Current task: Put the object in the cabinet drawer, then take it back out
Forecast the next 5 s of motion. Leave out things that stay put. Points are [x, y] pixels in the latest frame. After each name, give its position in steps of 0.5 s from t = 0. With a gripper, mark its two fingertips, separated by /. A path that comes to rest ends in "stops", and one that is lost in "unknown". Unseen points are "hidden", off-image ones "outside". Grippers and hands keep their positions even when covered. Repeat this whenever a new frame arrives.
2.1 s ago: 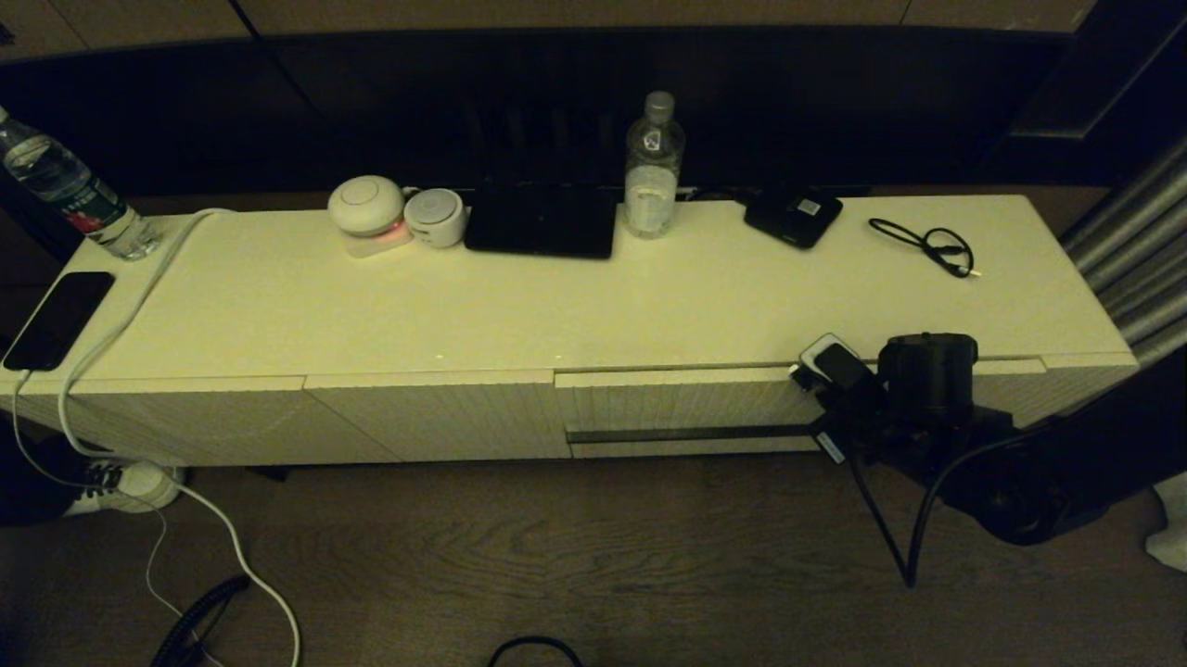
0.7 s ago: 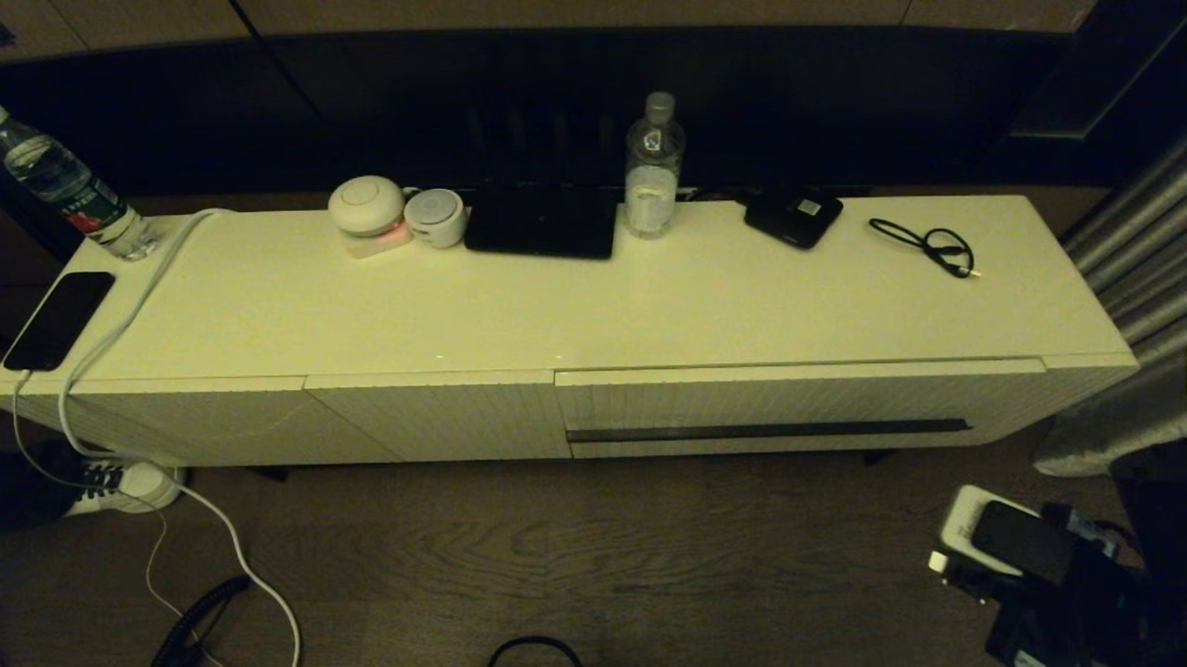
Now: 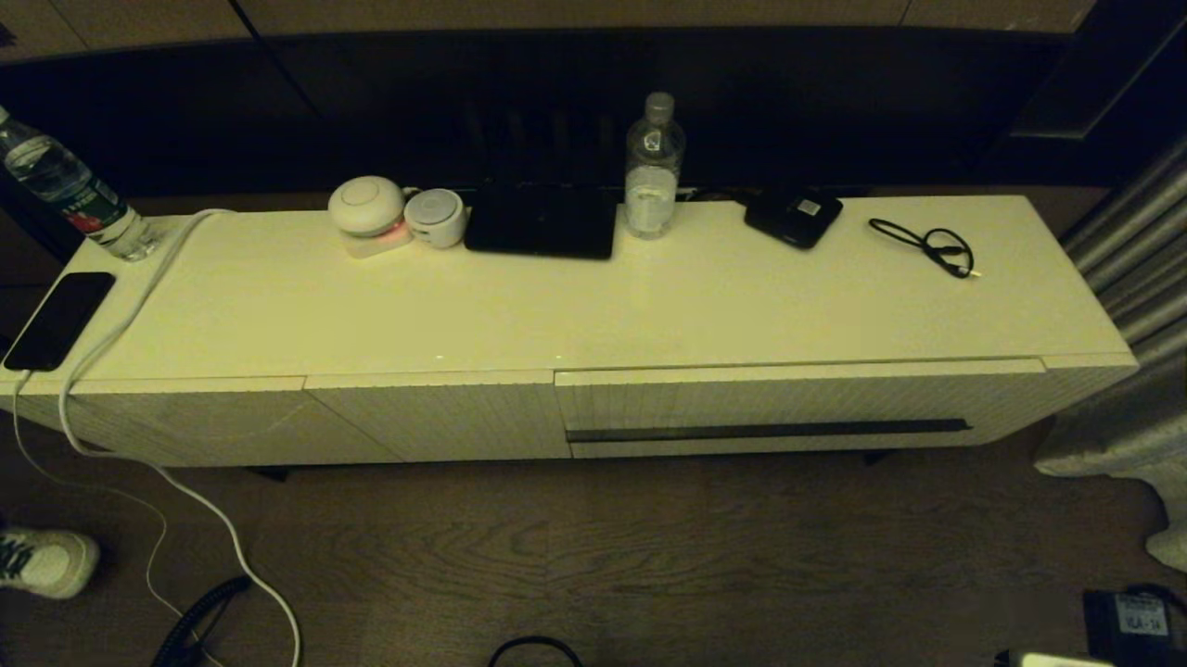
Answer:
robot's right gripper: [999, 658]/[998, 654] [929, 618]/[928, 615] [861, 572]/[860, 570] [847, 564]/[847, 562] [840, 540]/[840, 538] [847, 561]/[847, 559] [842, 569]/[842, 567] [844, 579]/[843, 545] [838, 589]/[837, 516] [831, 591]/[828, 508] [830, 580]/[824, 494]

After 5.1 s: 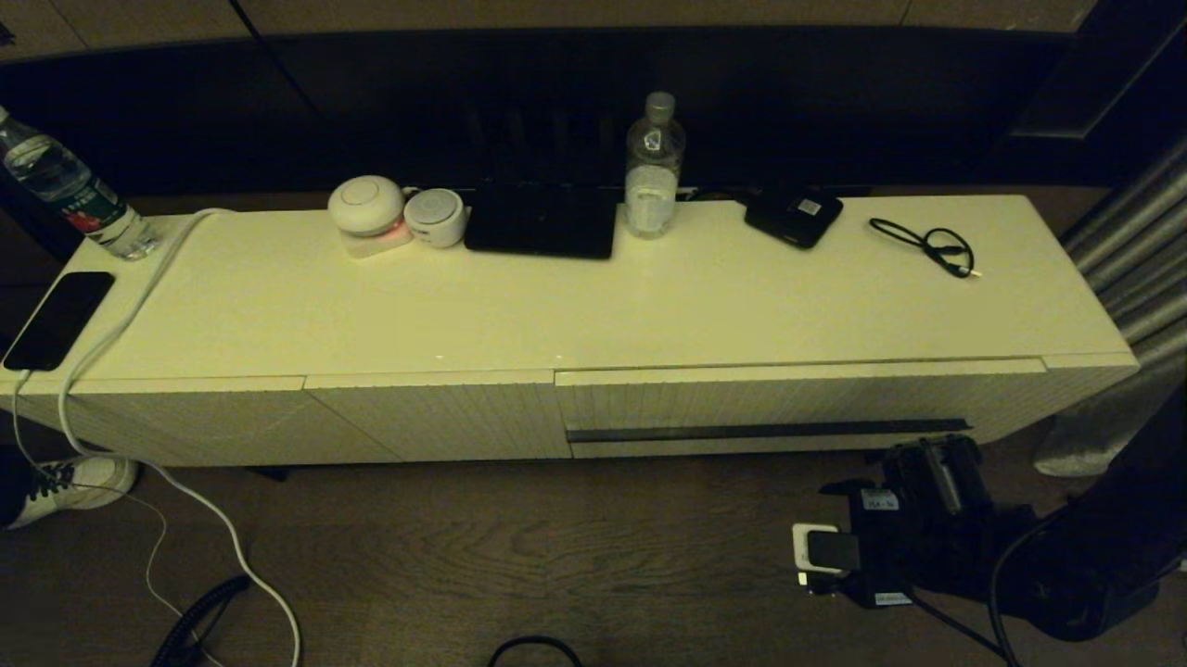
robot's right gripper: [829, 578]/[823, 492] [822, 566]/[813, 481] [816, 554]/[807, 470] [813, 540]/[807, 459] [814, 545]/[808, 463] [813, 535]/[808, 455] [804, 540]/[806, 456] [796, 538]/[803, 459] [792, 523]/[801, 447] stops

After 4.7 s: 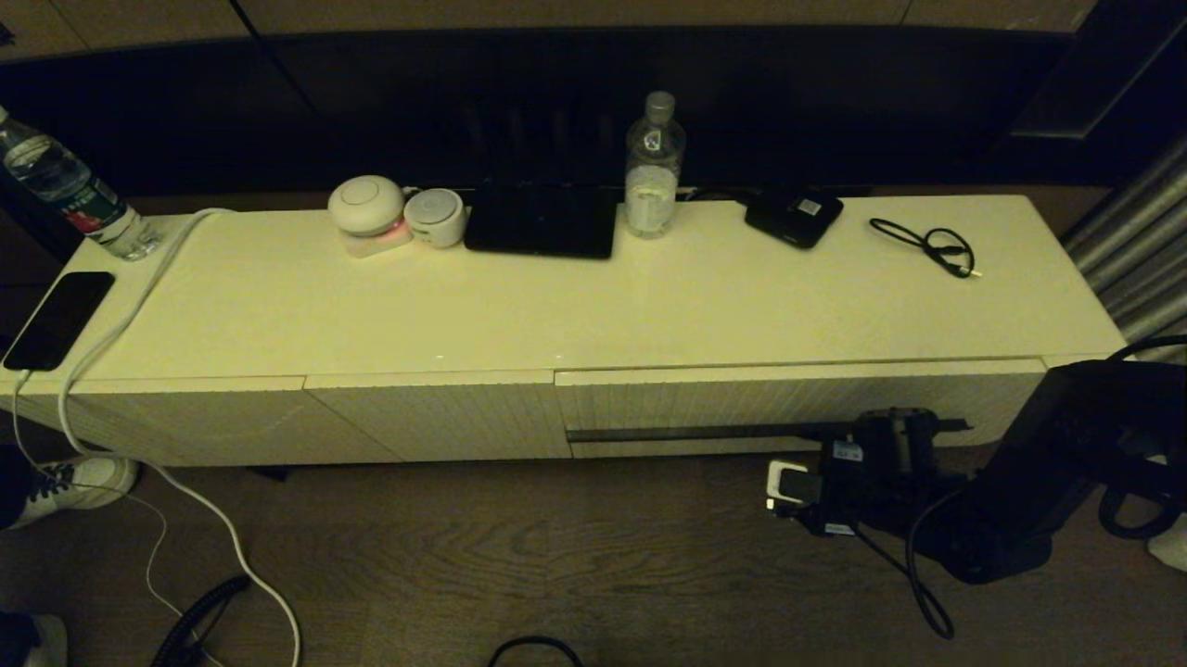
robot's right gripper: [789, 508]/[799, 436] [791, 523]/[799, 450] [790, 515]/[800, 441] [783, 484]/[796, 412] [782, 476]/[795, 406] [786, 489]/[799, 419] [789, 510]/[799, 439] [806, 507]/[816, 430] [824, 489]/[828, 410] [848, 527]/[838, 445] [834, 516]/[826, 438]

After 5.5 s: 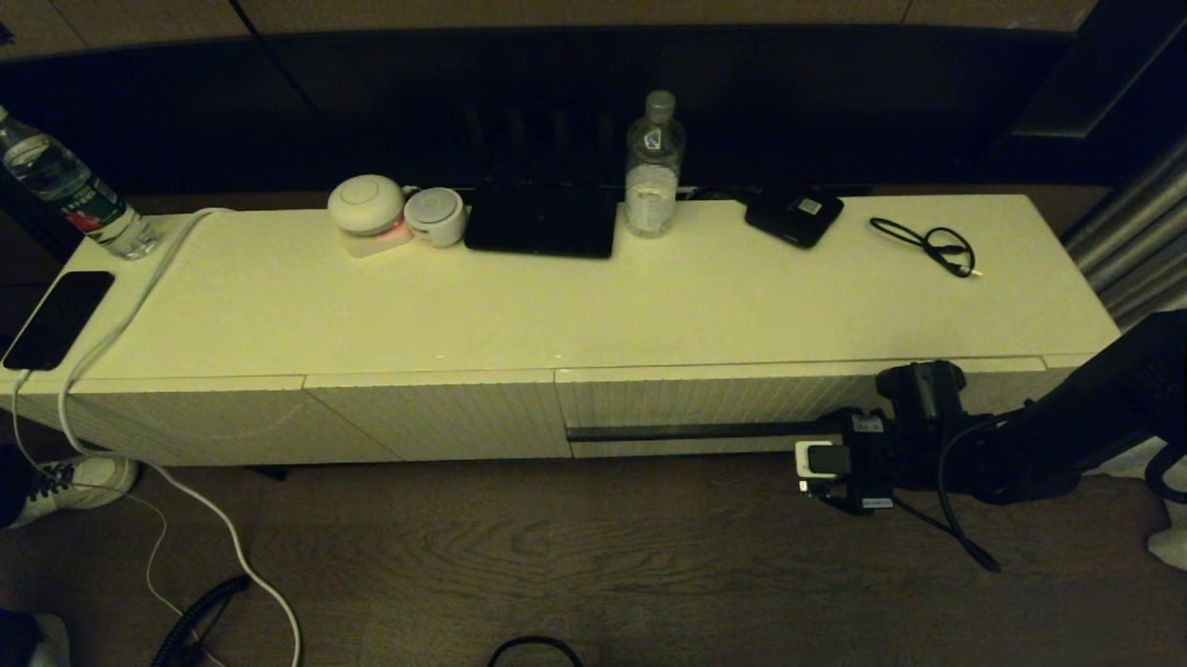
robot's right gripper: [821, 494]/[817, 420] [816, 490]/[813, 418] [814, 489]/[811, 418] [814, 497]/[810, 426] [816, 516]/[811, 442] [826, 545]/[818, 467] [835, 574]/[825, 490] [858, 600]/[845, 509] [902, 603]/[893, 505] [923, 505]/[922, 487] [927, 471]/[927, 469]

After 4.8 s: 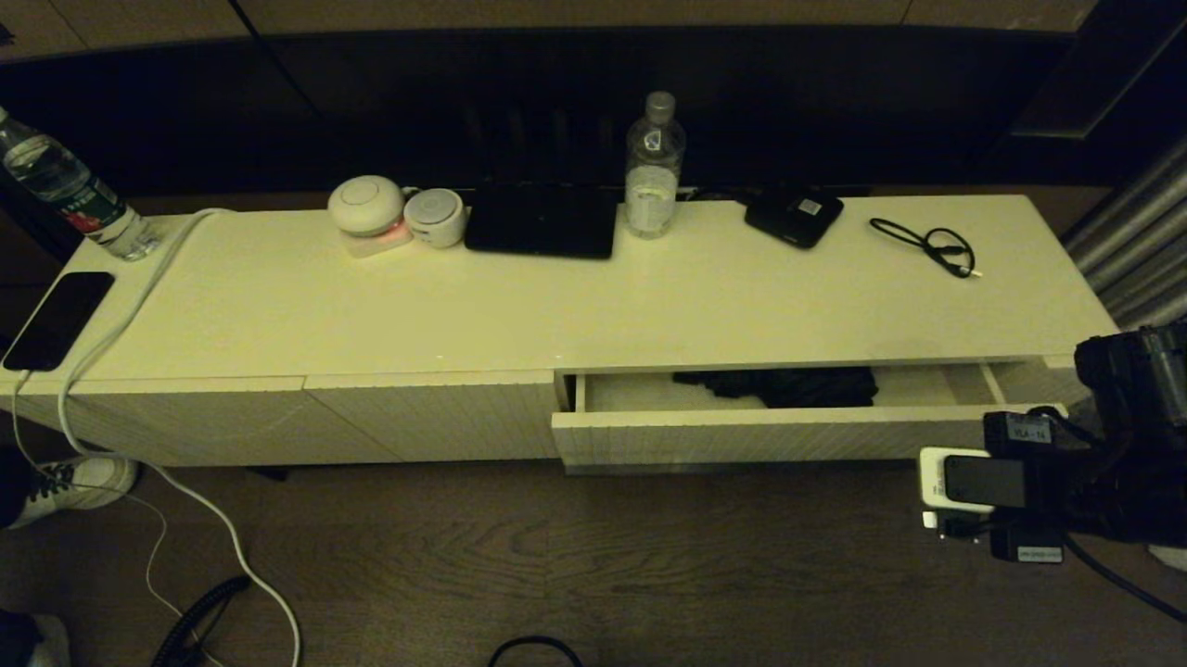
white ribbed drawer: [798, 417] [798, 417] [798, 417] [798, 417] [798, 417] [798, 417] [798, 417] [799, 425] [800, 433] [802, 441] [804, 453]
black folded umbrella: [784, 374] [784, 374] [784, 374] [784, 374] [784, 374] [784, 374] [784, 374] [786, 384] [788, 394] [791, 406] [795, 426]
robot's right gripper: [930, 479]/[930, 477] [909, 446]/[909, 444] [895, 415]/[895, 413] [887, 402]/[887, 400] [883, 403]/[883, 402] [877, 394]/[878, 392] [873, 391]/[874, 390] [869, 399]/[870, 397] [874, 425]/[874, 424] [887, 462]/[887, 460] [900, 495]/[900, 493]

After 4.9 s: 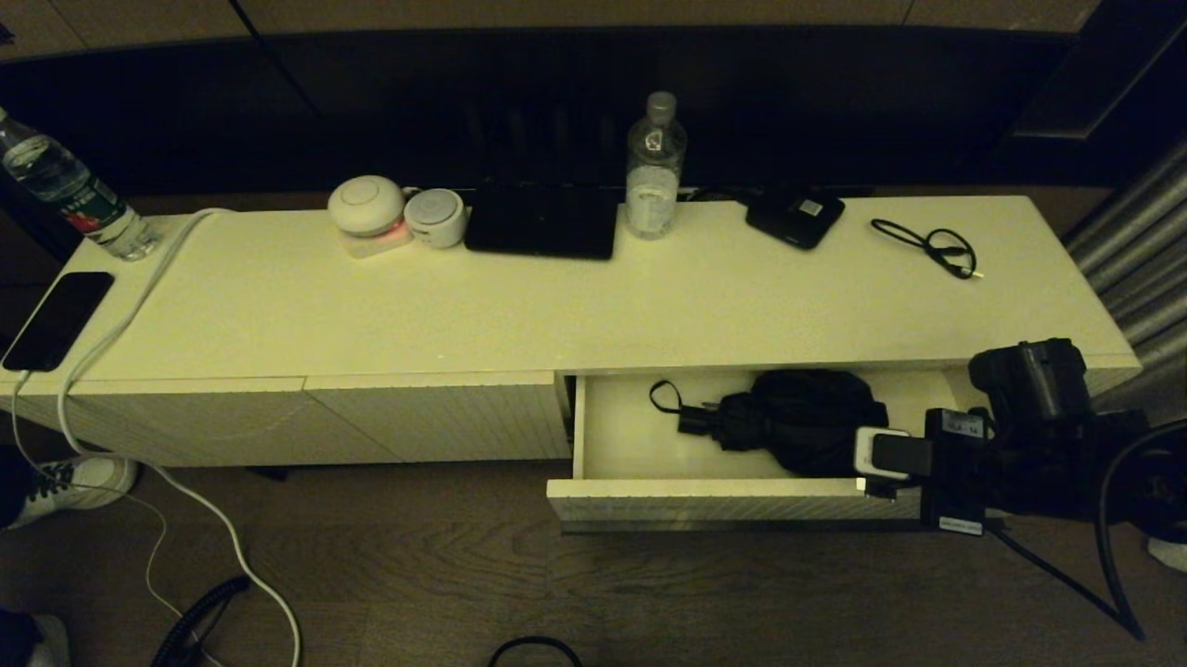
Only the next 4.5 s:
white ribbed drawer: [803, 450] [807, 461] [808, 470] stops
black folded umbrella: [794, 421] [797, 440] [801, 453] stops
robot's right gripper: [897, 487]/[898, 485] [910, 522]/[910, 520] [918, 542]/[917, 540] [925, 555]/[925, 553] [938, 509]/[938, 506] [917, 465]/[917, 463] [863, 462]/[863, 460] [849, 461]/[849, 459] [863, 478]/[858, 435] [865, 496]/[856, 423]

